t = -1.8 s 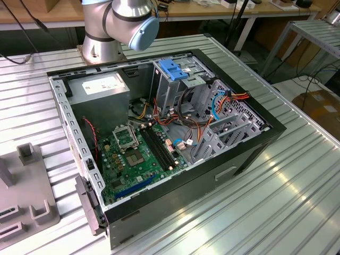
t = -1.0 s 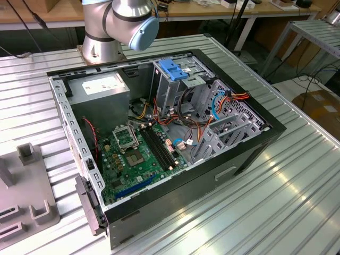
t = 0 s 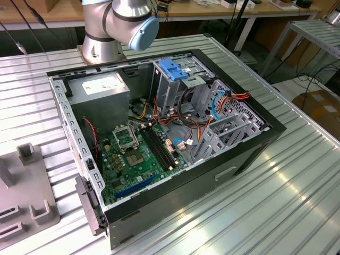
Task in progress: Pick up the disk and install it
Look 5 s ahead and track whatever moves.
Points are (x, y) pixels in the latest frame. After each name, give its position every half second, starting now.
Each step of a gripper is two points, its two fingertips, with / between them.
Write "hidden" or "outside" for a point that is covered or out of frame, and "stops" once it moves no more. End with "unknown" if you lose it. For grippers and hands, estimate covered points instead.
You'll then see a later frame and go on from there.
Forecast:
hard disk in blue caddy: hidden hidden hidden hidden hidden hidden hidden hidden hidden (3, 82) (6, 73)

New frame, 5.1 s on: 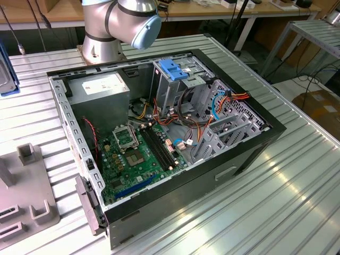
hard disk in blue caddy: (7, 72) (10, 66) (13, 60) (16, 54) (19, 48) (22, 46) (26, 45) (30, 44) (34, 44) (37, 44) (40, 45)
gripper: outside outside outside outside outside outside outside outside (1, 23)/(3, 32) (4, 24)/(7, 34) (9, 26)/(11, 35)

